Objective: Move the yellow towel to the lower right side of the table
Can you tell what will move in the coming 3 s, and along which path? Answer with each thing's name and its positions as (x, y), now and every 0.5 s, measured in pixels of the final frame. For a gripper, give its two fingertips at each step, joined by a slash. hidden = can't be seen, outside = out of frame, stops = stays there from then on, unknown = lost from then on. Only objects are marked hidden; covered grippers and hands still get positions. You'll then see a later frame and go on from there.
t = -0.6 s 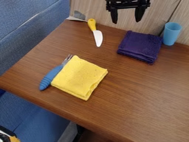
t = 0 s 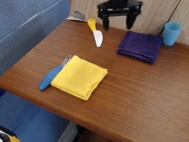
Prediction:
yellow towel: (80, 78) (80, 78) (82, 77) (88, 76) (94, 76) (118, 90) (128, 102)
black robot gripper: (107, 31)/(129, 29) (83, 55)/(107, 52) (70, 71)/(95, 68) (73, 75)/(96, 73) (75, 79)/(97, 77) (98, 91)/(121, 93) (106, 100)/(130, 106)

